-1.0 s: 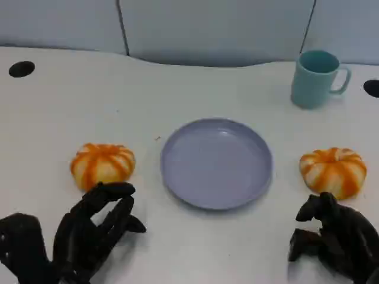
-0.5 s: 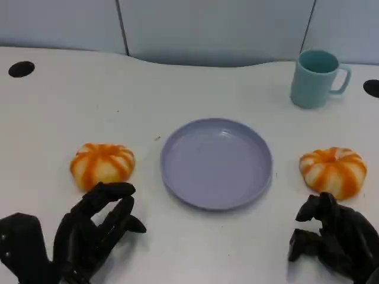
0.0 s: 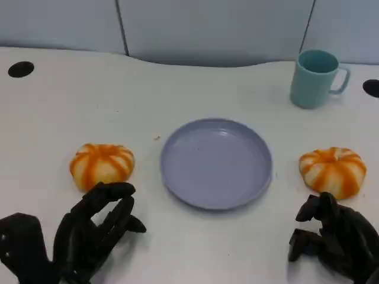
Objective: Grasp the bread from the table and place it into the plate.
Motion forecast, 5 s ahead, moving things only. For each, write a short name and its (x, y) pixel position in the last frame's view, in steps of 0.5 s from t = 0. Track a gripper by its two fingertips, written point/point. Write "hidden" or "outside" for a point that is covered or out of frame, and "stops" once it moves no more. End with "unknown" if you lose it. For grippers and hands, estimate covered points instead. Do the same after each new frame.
orange striped bread: (102, 167) (102, 167) (102, 167) (102, 167) (102, 167) (102, 167) (104, 165) (105, 163) (107, 167) (108, 165) (126, 124)
left gripper: (144, 230)/(134, 189) (143, 217)/(136, 178) (134, 217)/(136, 151) (97, 202)/(119, 128) (92, 199)/(119, 132) (99, 191)/(124, 142) (102, 188)/(125, 143) (105, 185)/(125, 145) (108, 187)/(127, 153) (110, 186)/(125, 154) (132, 150)/(139, 116)
right gripper: (291, 259)/(298, 219) (290, 259)/(297, 219) (285, 258)/(291, 218) (280, 257)/(287, 217) (280, 257)/(285, 217) (285, 256)/(292, 216) (289, 259)/(296, 219) (293, 262)/(300, 221) (298, 274)/(305, 233) (296, 270)/(303, 229) (292, 268)/(298, 227)

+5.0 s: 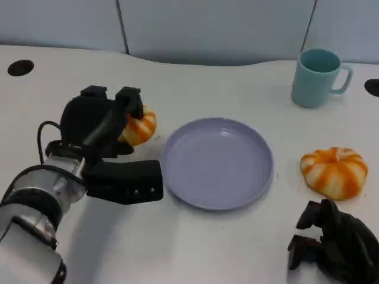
orange striped bread: (126, 124) (165, 119) (216, 137) (214, 149) (211, 160) (209, 167) (208, 170) stops
left gripper: (132, 150)/(139, 116) (164, 144)/(175, 112) (206, 159)/(227, 132) (203, 169)/(232, 139) (199, 176)/(235, 140) (191, 167)/(228, 116) (190, 162)/(208, 102) (182, 162)/(178, 111) (167, 187)/(151, 148) (154, 228)/(141, 188) (150, 234)/(137, 196)
right gripper: (292, 268)/(298, 227) (291, 267)/(299, 227) (289, 268)/(296, 227) (287, 270)/(293, 229) (285, 272)/(291, 231) (284, 271)/(290, 230) (284, 270)/(290, 229) (284, 269)/(290, 228) (284, 269)/(290, 228) (285, 271)/(291, 229) (288, 272)/(293, 230)

